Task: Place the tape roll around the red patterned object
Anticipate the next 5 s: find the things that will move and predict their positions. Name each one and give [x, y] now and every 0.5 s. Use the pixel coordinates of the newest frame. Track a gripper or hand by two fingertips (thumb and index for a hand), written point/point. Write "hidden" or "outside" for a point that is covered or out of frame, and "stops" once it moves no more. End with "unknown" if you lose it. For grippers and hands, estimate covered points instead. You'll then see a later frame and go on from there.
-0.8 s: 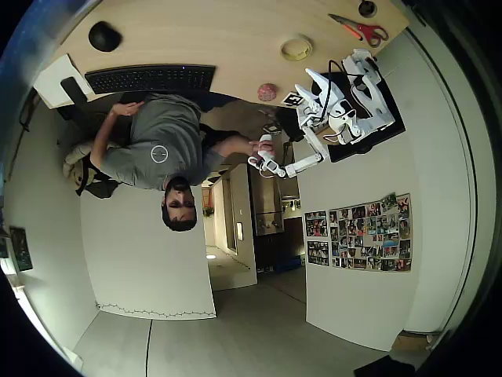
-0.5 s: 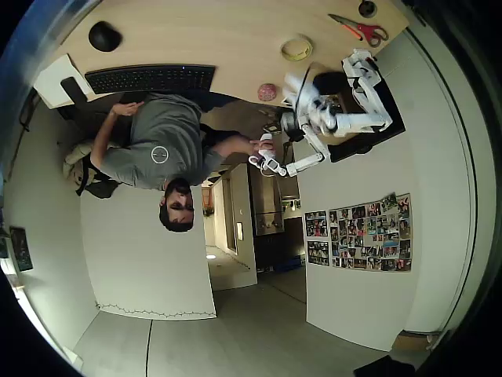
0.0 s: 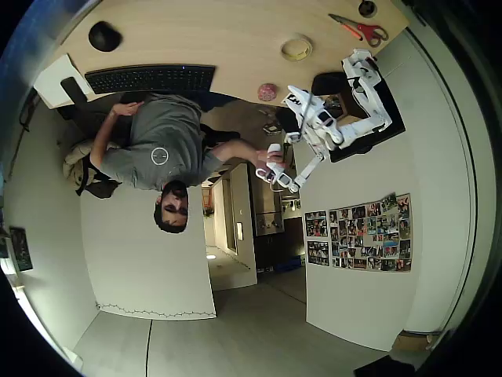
yellowish tape roll: [296, 49] [296, 49] [296, 49] [296, 49] [296, 49] [295, 50] [288, 64] [278, 88] [270, 98] [268, 98] [268, 95]
white robot gripper: [289, 86]/[285, 100] [305, 60]/[297, 75] [311, 43]/[301, 58] [308, 39]/[298, 52] [308, 35]/[300, 46] [303, 37]/[298, 45] [297, 53]/[295, 60] [284, 76]/[283, 83] [273, 87]/[273, 94] [273, 91]/[273, 100] [276, 94]/[275, 105]
human hand on the right: [260, 170]/[281, 160] [261, 149]/[278, 142] [258, 134]/[273, 127] [255, 129]/[269, 122] [256, 127]/[269, 120] [256, 131]/[269, 125] [257, 146]/[269, 140] [254, 158]/[266, 152] [251, 162]/[263, 156] [253, 165]/[267, 158] [256, 168]/[271, 160]

